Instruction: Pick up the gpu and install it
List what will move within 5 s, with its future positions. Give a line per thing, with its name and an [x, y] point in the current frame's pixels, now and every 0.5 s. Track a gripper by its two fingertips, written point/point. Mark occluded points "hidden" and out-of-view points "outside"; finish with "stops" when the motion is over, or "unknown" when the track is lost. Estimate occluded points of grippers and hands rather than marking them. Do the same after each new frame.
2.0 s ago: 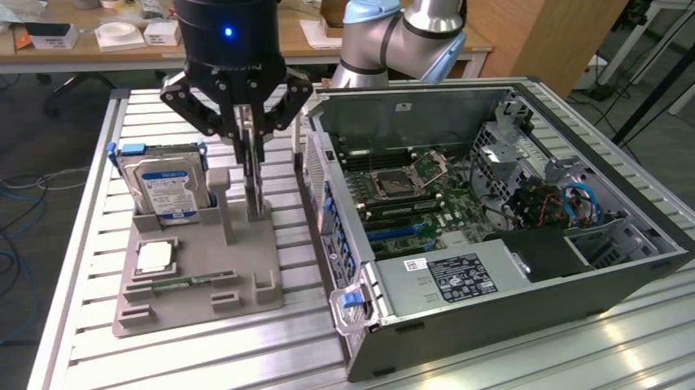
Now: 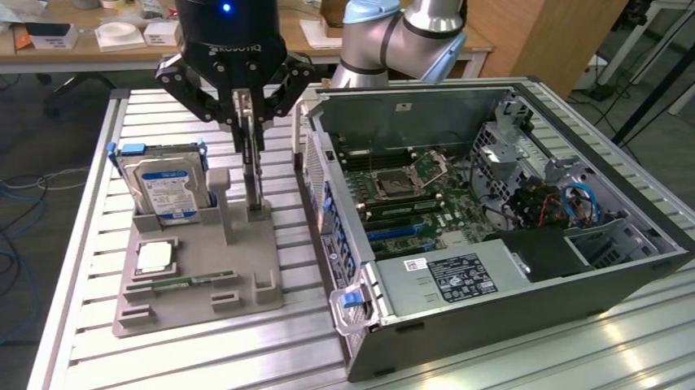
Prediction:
graphics card with metal bracket: [249, 144] [252, 143] [255, 142] [259, 141] [266, 140] [277, 139] [289, 139] [300, 138] [312, 137] [323, 136] [335, 136]
gripper: [257, 143]/[241, 144] [257, 143]/[241, 144] [258, 143]/[243, 144] [266, 143]/[250, 144] [272, 142]/[257, 143] [282, 141]/[267, 142] [295, 140]/[280, 141] [305, 140]/[290, 140] [315, 139]/[301, 140] [326, 138]/[312, 139] [339, 137]/[325, 138]

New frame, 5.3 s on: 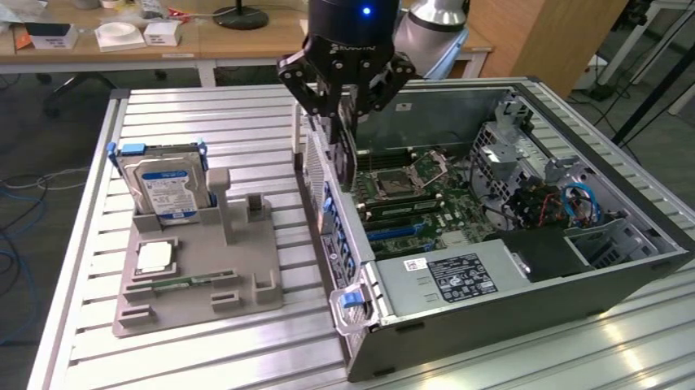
graphics card with metal bracket: [342, 136] [353, 136] [365, 136] [375, 135] [386, 135] [397, 135] [407, 134] [416, 133] [423, 132] stops
gripper: [346, 136]/[332, 137] [357, 135]/[344, 136] [369, 134]/[355, 135] [379, 134]/[366, 134] [389, 133]/[376, 133] [399, 132]/[387, 133] [410, 131]/[397, 132] [420, 130]/[407, 131] [426, 130]/[414, 130] stops

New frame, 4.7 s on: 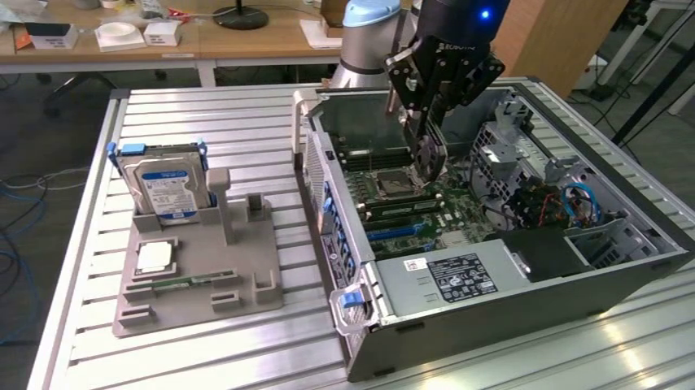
graphics card with metal bracket: [424, 132] [425, 132] [427, 132] [432, 132] [438, 131] stops
gripper: [427, 130]/[415, 130] [427, 130]/[415, 130] [429, 129]/[417, 130] [436, 129]/[424, 130] [442, 128]/[430, 129] [447, 128]/[435, 129] stops

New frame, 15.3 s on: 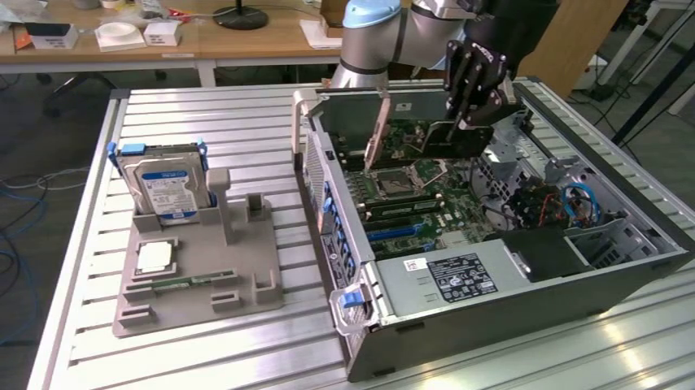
graphics card with metal bracket: [429, 138] [429, 138] [429, 138] [429, 138] [430, 139] [428, 142] [426, 146] [423, 150] [421, 155] [418, 160] [417, 164]
gripper: [446, 130]/[451, 138] [447, 130]/[451, 138] [447, 130]/[451, 138] [447, 130]/[451, 138] [447, 130]/[452, 138] [451, 131]/[456, 139] [444, 136]/[449, 145] [440, 142]/[444, 150] [438, 147]/[442, 155] [436, 152]/[440, 160] [432, 156]/[437, 164]

